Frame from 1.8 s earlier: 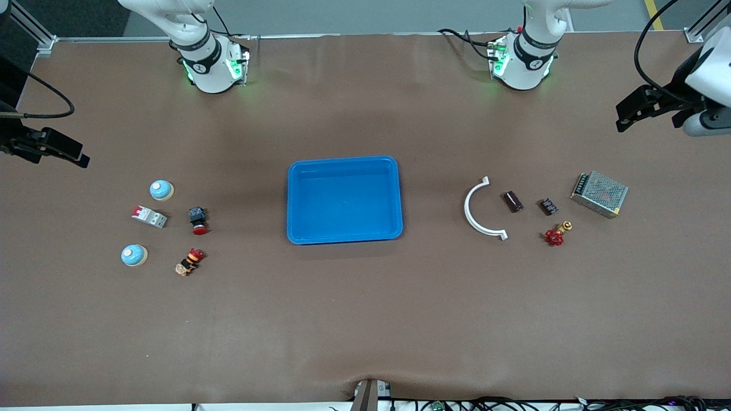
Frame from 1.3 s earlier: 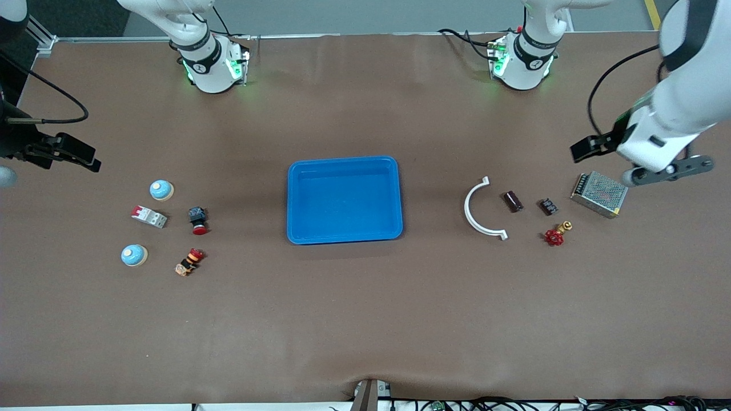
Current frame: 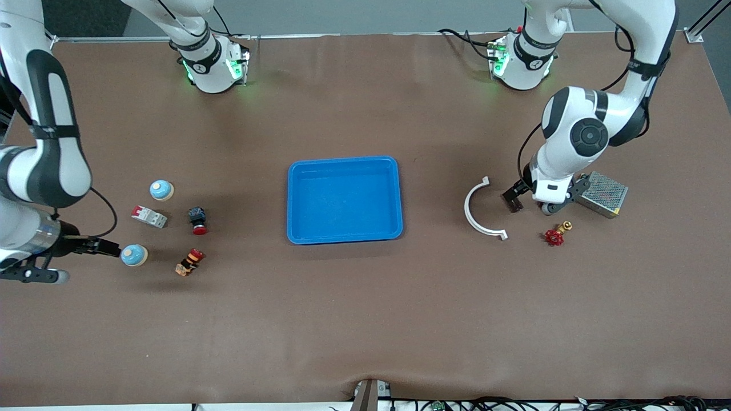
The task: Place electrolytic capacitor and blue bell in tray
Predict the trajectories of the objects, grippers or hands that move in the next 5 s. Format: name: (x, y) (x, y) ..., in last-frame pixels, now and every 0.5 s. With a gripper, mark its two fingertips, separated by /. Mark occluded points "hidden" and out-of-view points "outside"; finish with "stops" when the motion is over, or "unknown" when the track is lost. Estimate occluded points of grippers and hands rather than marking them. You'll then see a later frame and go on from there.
blue bell: (134, 256) (134, 256) (134, 256) (134, 256) (134, 256) (133, 256) (128, 254) (111, 241) (109, 210) (151, 186) (207, 175)
dark brown cylindrical capacitor: (513, 201) (513, 201) (513, 201) (513, 201) (500, 203) (459, 199) (403, 187) (373, 185) stops
robot's left gripper: (509, 197)/(532, 179) (501, 205)/(521, 189) (499, 204)/(515, 192) (503, 202)/(511, 196) (502, 211)/(510, 204) (454, 204)/(462, 197) (403, 190)/(410, 183) (368, 185)/(374, 177) (365, 189)/(374, 177) (389, 216)/(403, 190) (465, 229)/(479, 199)
robot's right gripper: (84, 251)/(118, 254) (103, 251)/(135, 254) (110, 250)/(140, 253) (117, 251)/(146, 254) (118, 252)/(147, 255) (121, 252)/(145, 254) (124, 253)/(144, 255) (95, 236)/(119, 238) (93, 203)/(117, 205) (151, 177)/(175, 182) (200, 166)/(222, 173)

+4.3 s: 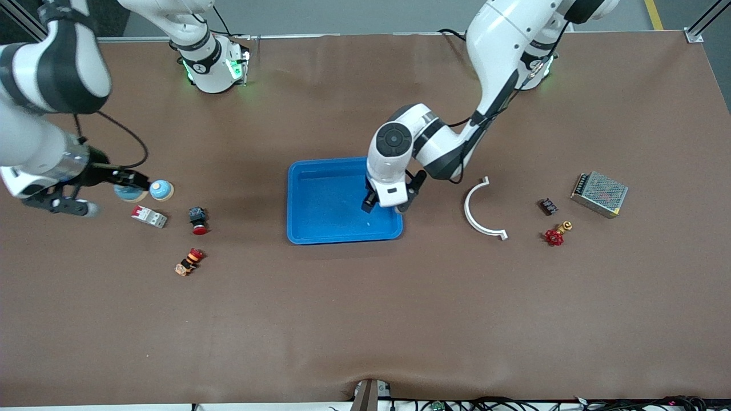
blue bell: (130, 191) (186, 179) (234, 172) (263, 173) (281, 178) (293, 183) (302, 186) (310, 187) (315, 187) stops
short black capacitor: (548, 207) (548, 207) hidden (548, 207) (548, 207) (548, 207) (548, 207) (534, 212) (511, 221) (460, 226) (407, 224)
robot's left gripper: (369, 205)/(383, 182) (439, 225)/(453, 196) (502, 224)/(518, 196) (534, 220)/(553, 195) (536, 218)/(554, 195) (543, 217)/(561, 195) (541, 213)/(553, 199) (539, 215)/(545, 207) (507, 224)/(513, 215) (456, 229)/(461, 219) (401, 225)/(404, 215)
robot's right gripper: (122, 182)/(147, 186) (186, 170)/(209, 176) (231, 162)/(252, 170) (260, 163)/(279, 172) (275, 171)/(294, 180) (285, 174)/(304, 183) (296, 181)/(314, 189) (301, 181)/(318, 189) (311, 180)/(328, 187) (311, 179)/(329, 189) (299, 169)/(325, 185)

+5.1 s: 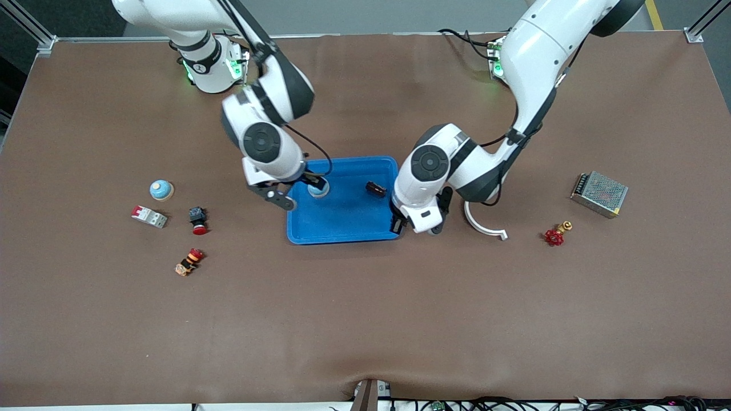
short black capacitor: (397, 224) (387, 219) (378, 215) stops
robot's left gripper: (395, 224)/(398, 214) (373, 208)/(375, 198) (374, 215)/(376, 204) (373, 233)/(380, 208) (416, 243)/(437, 217) (476, 235)/(507, 212) (520, 217)/(557, 196) (553, 189)/(595, 172) (582, 162)/(629, 148) (610, 153)/(658, 141) (612, 150)/(659, 138)
robot's right gripper: (288, 168)/(316, 183) (181, 180)/(216, 182) (163, 185)/(199, 183) (147, 181)/(180, 181) (132, 176)/(162, 176) (145, 175)/(174, 176) (141, 181)/(169, 181) (143, 183)/(171, 183) (140, 183)/(168, 184) (138, 185)/(166, 186) (146, 187)/(173, 188)

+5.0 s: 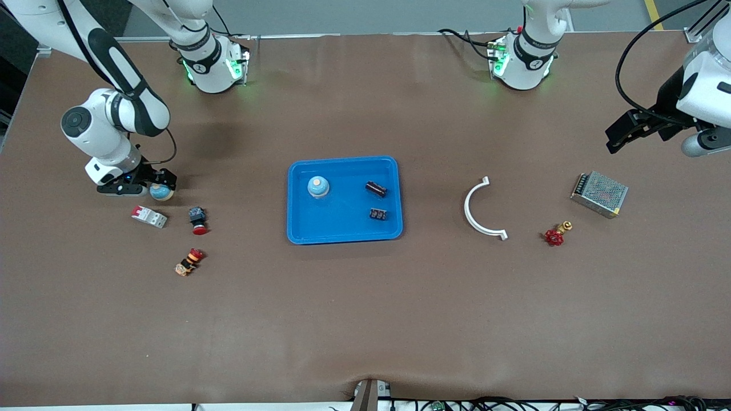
blue bell: (161, 191) (160, 187) (159, 184) (155, 177) (156, 169) (198, 180) (250, 195) (283, 207) (304, 214) (312, 215) (315, 215)
robot's left gripper: (612, 150)/(659, 138) (619, 144)/(667, 132) (620, 141)/(668, 128) (620, 140)/(667, 127) (622, 139)/(670, 126) (637, 145)/(684, 130) (629, 143)/(676, 130) (622, 141)/(670, 129) (618, 138)/(666, 126) (617, 133)/(665, 120) (615, 132)/(662, 120)
robot's right gripper: (145, 187)/(172, 188) (148, 188)/(175, 189) (154, 189)/(173, 190) (146, 175)/(165, 176) (138, 164)/(159, 165) (192, 171)/(213, 177) (244, 188)/(263, 197) (280, 202)/(296, 213) (302, 208)/(318, 219) (308, 206)/(323, 216) (312, 208)/(327, 219)

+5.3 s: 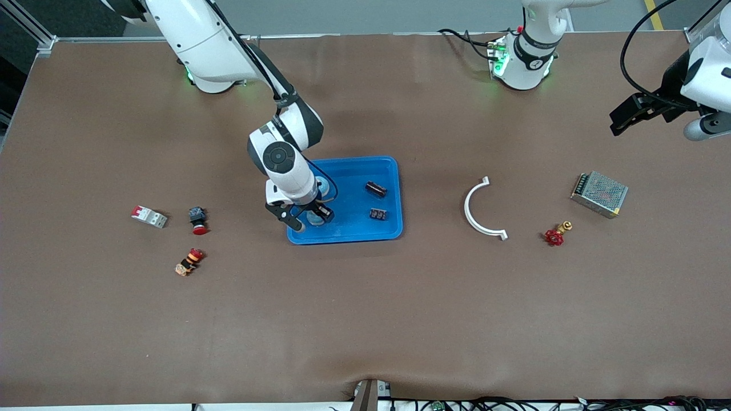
robot's left gripper: (615, 132)/(662, 119) (614, 131)/(661, 119) (612, 131)/(660, 119) (610, 131)/(658, 119) (606, 129)/(654, 118) stops
robot's right gripper: (311, 208)/(327, 219) (310, 210)/(325, 221) (307, 207)/(328, 223) (307, 207)/(329, 223) (302, 201)/(326, 219) (273, 210)/(299, 229) (228, 228)/(257, 243) (201, 229)/(233, 241) (152, 218)/(188, 229) (106, 195)/(145, 205) (84, 175)/(125, 183)

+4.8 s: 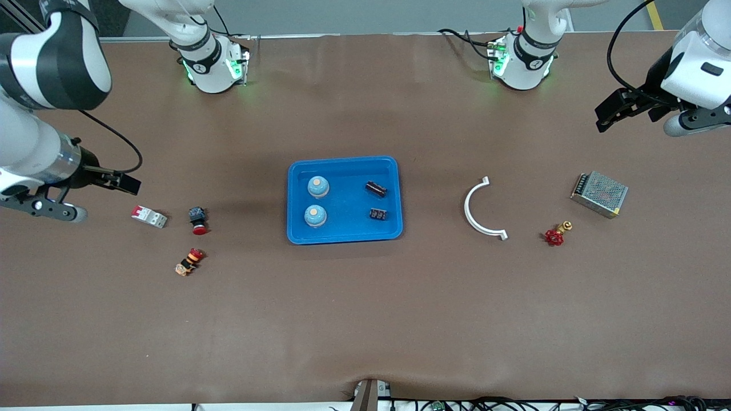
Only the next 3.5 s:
robot's right gripper: (94, 181)/(135, 190) (73, 168)/(113, 176) (79, 167)/(117, 174) (78, 163)/(117, 171) (76, 163)/(114, 171) (39, 145)/(82, 154) (28, 156)/(72, 165) (43, 159)/(86, 166)

